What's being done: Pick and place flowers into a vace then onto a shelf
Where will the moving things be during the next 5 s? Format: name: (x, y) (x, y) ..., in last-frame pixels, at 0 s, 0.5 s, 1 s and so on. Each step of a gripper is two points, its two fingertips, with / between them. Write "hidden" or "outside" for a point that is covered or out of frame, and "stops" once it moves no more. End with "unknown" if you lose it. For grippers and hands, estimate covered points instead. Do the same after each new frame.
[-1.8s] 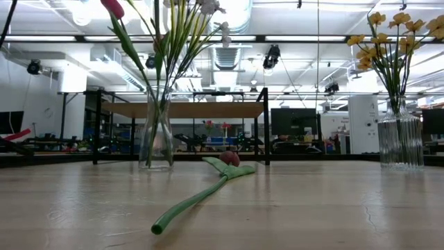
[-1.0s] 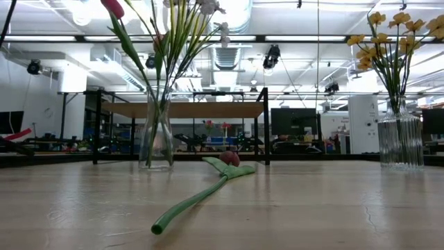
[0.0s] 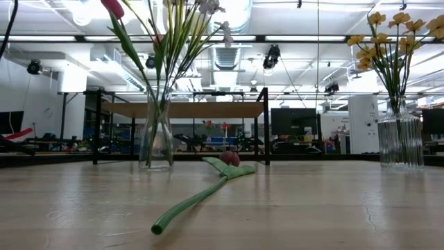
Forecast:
orange-red tulip with green stem: (153, 21) (153, 21) (144, 22) (140, 22) (142, 22) (143, 22) (152, 17) (152, 14) (44, 14) hidden hidden

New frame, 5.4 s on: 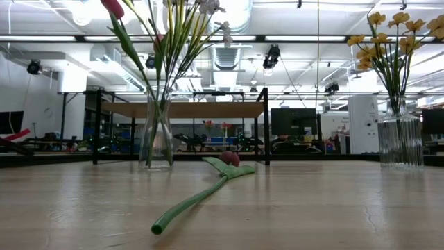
smooth clear glass vase: (157, 129) (157, 129) (158, 129) (183, 129) (184, 129) (184, 129) (185, 129) (187, 129) (188, 129) (191, 129) (195, 129)
orange-red tulip with green stem: (131, 3) (138, 25) (147, 38) (161, 45) (178, 35) (165, 36) (170, 40) (176, 44) (180, 48) (183, 52) (185, 56)
red tulip with green leaves: (139, 62) (139, 62) (146, 68) (164, 71) (171, 66) (166, 65) (168, 65) (171, 66) (174, 67) (177, 69) (182, 72)
white flower bunch: (182, 50) (182, 50) (182, 50) (207, 50) (210, 51) (207, 50) (209, 51) (211, 51) (214, 53) (218, 54) (221, 54)
robot's left gripper: outside outside outside outside outside outside outside outside outside (198, 4)/(198, 4) (199, 18)/(199, 18)

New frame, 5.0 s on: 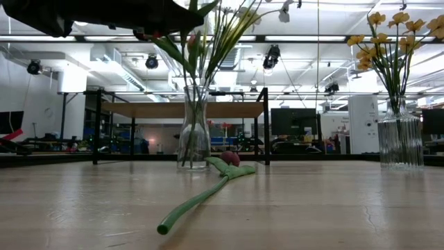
smooth clear glass vase: (195, 129) (216, 129) stops
orange-red tulip with green stem: (185, 56) (203, 57) (209, 69) (204, 74) stops
red tulip with green leaves: (182, 72) (197, 75) (202, 67) (198, 66) stops
white flower bunch: (221, 54) (240, 53) stops
robot's left gripper: (199, 18)/(199, 18) (197, 20)/(202, 16) (180, 5)/outside (148, 2)/outside (138, 38)/(132, 13) (175, 77)/(184, 51) (210, 99)/(234, 85) (214, 136)/(243, 126) (214, 142)/(241, 132) (216, 155)/(244, 147) (217, 159)/(245, 151)

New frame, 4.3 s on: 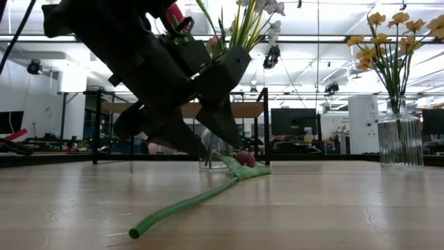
dark pink tulip with green stem: (223, 185) (223, 185) (223, 185) (223, 185) (221, 185) (191, 180) (169, 144) (108, 28) (101, 13) (113, 7) (124, 2)
robot's left gripper: (214, 144)/(242, 134) (217, 159)/(245, 151) (223, 156)/(251, 146) (225, 169)/(255, 161) (225, 173)/(248, 169) (222, 175)/(223, 175) (207, 135)/(207, 135) outside outside outside outside

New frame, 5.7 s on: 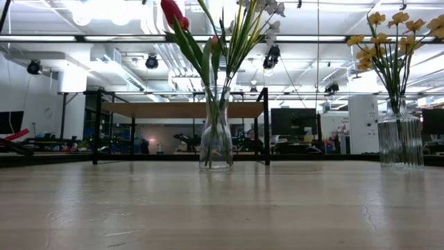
dark pink tulip with green stem: (142, 1) (142, 1) hidden (194, 10) (281, 22) (326, 27) (350, 30) (368, 33) (382, 34) (388, 36) (393, 37)

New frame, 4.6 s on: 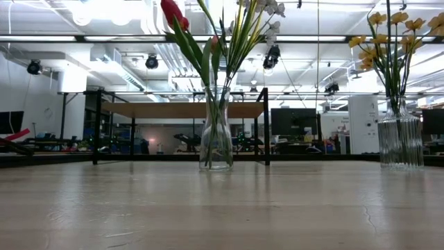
dark pink tulip with green stem: (389, 36) (394, 37) (394, 38) (391, 39) (389, 40) (388, 44) (388, 49) (387, 54) (388, 57) stops
robot's right gripper: outside outside outside outside outside outside (366, 16)/(366, 16) (367, 29)/(367, 29) (372, 22)/(373, 27) outside outside

